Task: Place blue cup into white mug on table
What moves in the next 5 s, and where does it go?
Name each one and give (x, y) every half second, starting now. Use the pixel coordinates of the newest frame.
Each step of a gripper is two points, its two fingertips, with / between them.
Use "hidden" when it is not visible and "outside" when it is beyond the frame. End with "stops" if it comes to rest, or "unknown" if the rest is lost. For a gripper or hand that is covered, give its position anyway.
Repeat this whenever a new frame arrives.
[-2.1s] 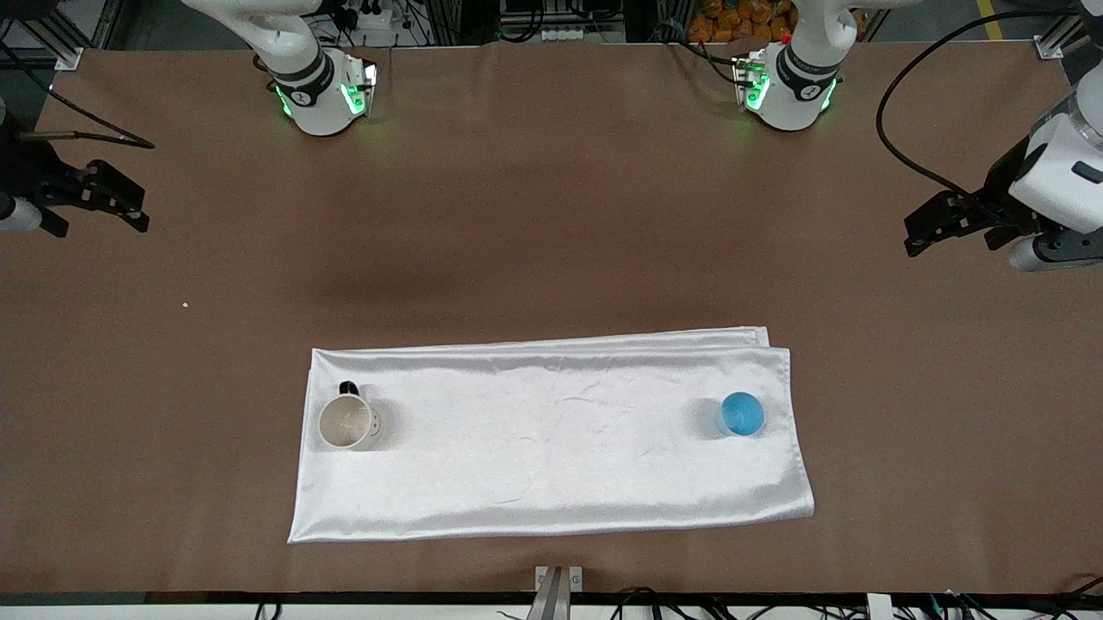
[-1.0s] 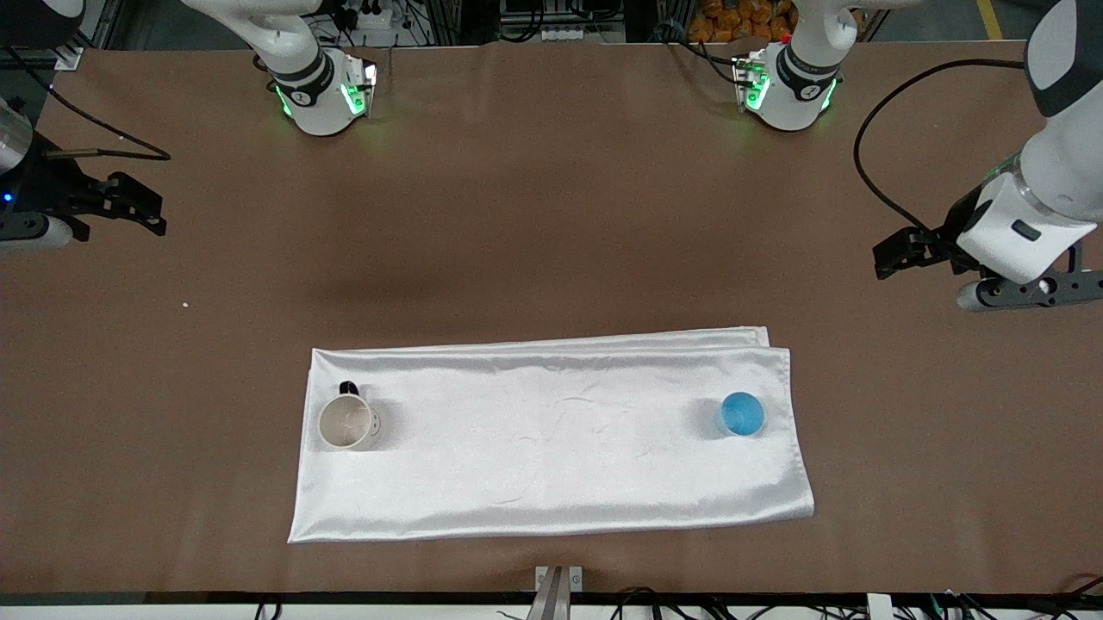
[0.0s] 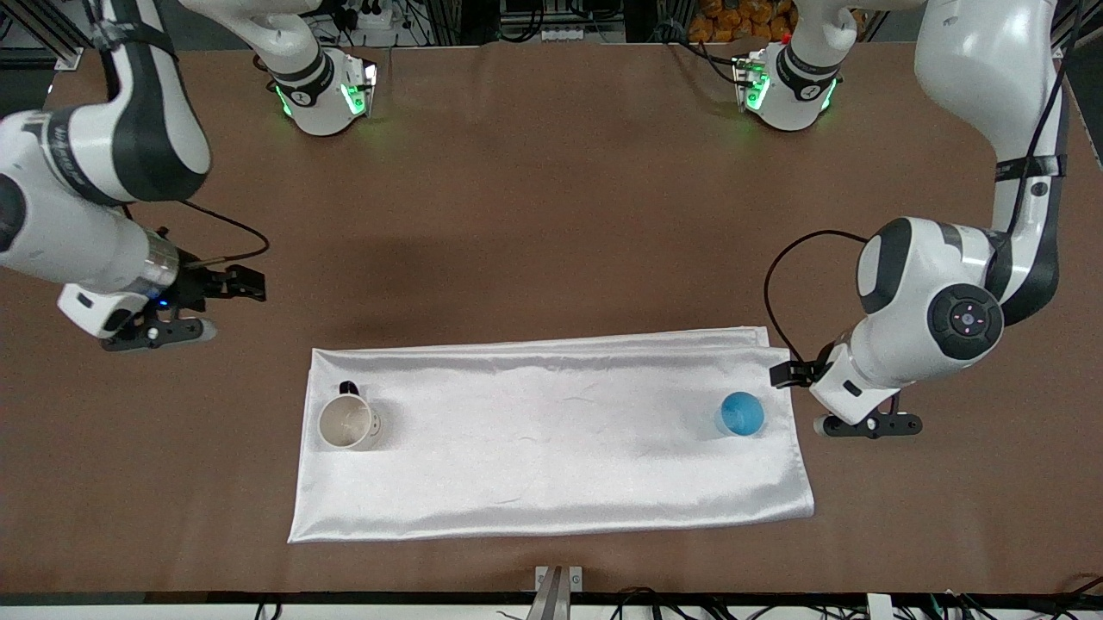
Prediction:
white mug: (350, 420) (350, 420) (350, 420) (350, 420) (350, 420) (353, 427) (362, 423) (374, 416) (393, 394) (424, 347) (454, 301)
blue cup: (741, 413) (741, 413) (741, 413) (741, 413) (741, 405) (742, 406) (747, 405) (752, 404) (756, 396) (760, 379) (763, 362)
robot's left gripper: (779, 384)/(833, 382) (753, 403)/(802, 401) (737, 407)/(785, 405) (743, 407)/(770, 406) (754, 407)/(764, 406) (756, 408)/(758, 408) (763, 411)/(766, 411) (770, 411)/(772, 411) (773, 402)/(775, 402) (782, 380)/(784, 380) (784, 364)/(786, 364)
robot's right gripper: (205, 305)/(261, 295) (308, 354)/(357, 338) (307, 373)/(355, 354) (303, 396)/(348, 373) (311, 409)/(355, 386) (325, 415)/(360, 396) (345, 412)/(349, 409) (364, 403)/(369, 401) (374, 361)/(379, 359) (410, 293)/(415, 292) (456, 273)/(461, 272)

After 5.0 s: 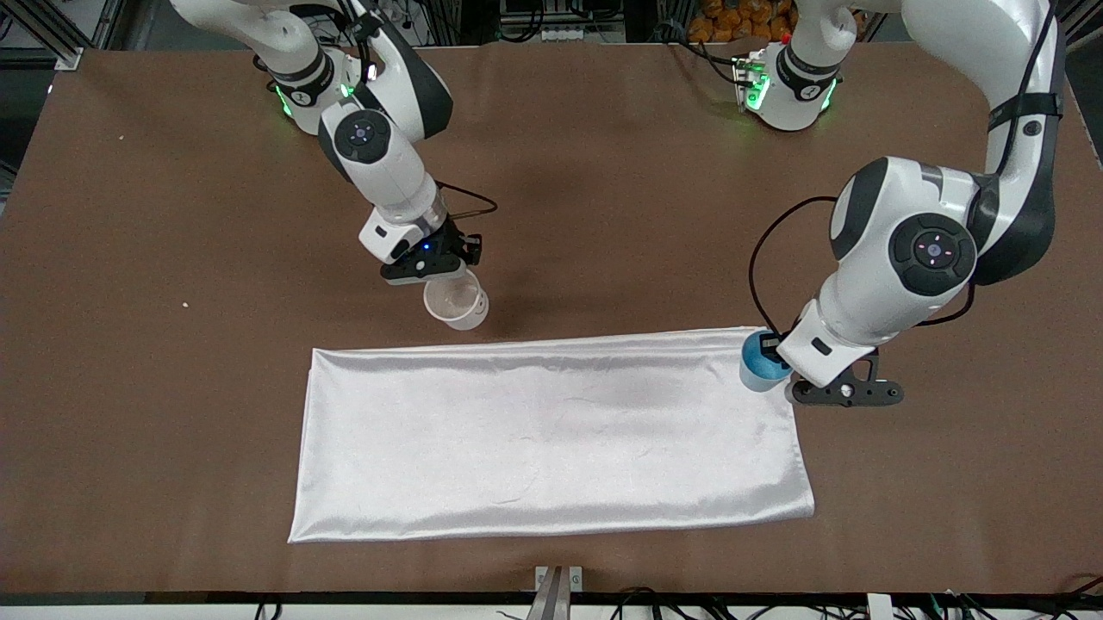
white mug: (455, 300) (479, 284) (503, 286) stops
blue cup: (763, 362) (750, 334) (734, 314) (705, 302) (663, 284) (614, 261) (553, 254) (504, 258) (497, 271) (500, 279) (501, 283)
robot's left gripper: (784, 363)/(786, 363) (773, 337)/(775, 337) (758, 316)/(760, 316) (728, 303)/(731, 303) (692, 285)/(694, 285) (644, 256)/(646, 256) (546, 240)/(549, 240) (509, 249)/(511, 249) (513, 260)/(515, 260) (514, 269)/(519, 269) (494, 281)/(536, 278)
robot's right gripper: (457, 272)/(462, 272) (480, 258)/(484, 257) (505, 261)/(509, 260) (493, 264)/(518, 263) (479, 252)/(523, 252) (396, 287)/(446, 287) (282, 338)/(334, 335) (255, 339)/(309, 335) (151, 300)/(217, 288) (57, 272)/(133, 257) (44, 264)/(117, 253)

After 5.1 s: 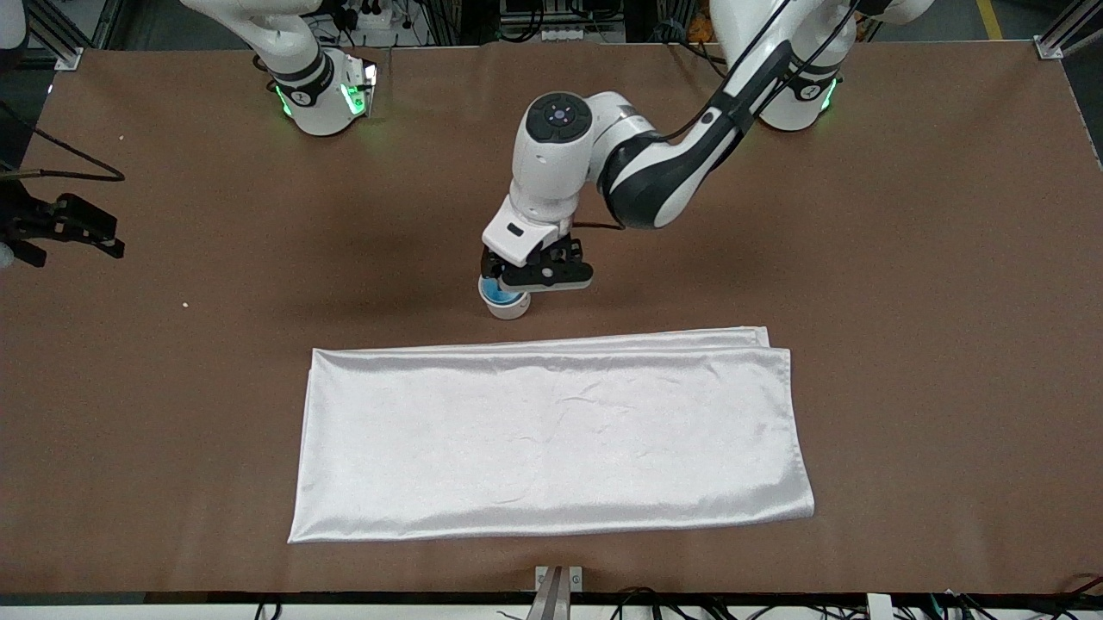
robot's left gripper: (499, 285)/(551, 281) (606, 298)/(668, 290) (760, 313)/(828, 301) (842, 313)/(909, 297) (913, 299)/(984, 288) (936, 295)/(1005, 283) (945, 278)/(1014, 267) (933, 268)/(1002, 258) (932, 256)/(1003, 247) (931, 248)/(1004, 244) (935, 241)/(1008, 237)
robot's right gripper: (47, 260)/(119, 252) (58, 242)/(125, 239) (38, 235)/(110, 233) (27, 233)/(102, 232) (27, 232)/(102, 231) (27, 232)/(102, 231) (24, 231)/(99, 231) (22, 231)/(97, 231) (22, 231)/(97, 230) (30, 232)/(103, 230) (31, 232)/(102, 230)

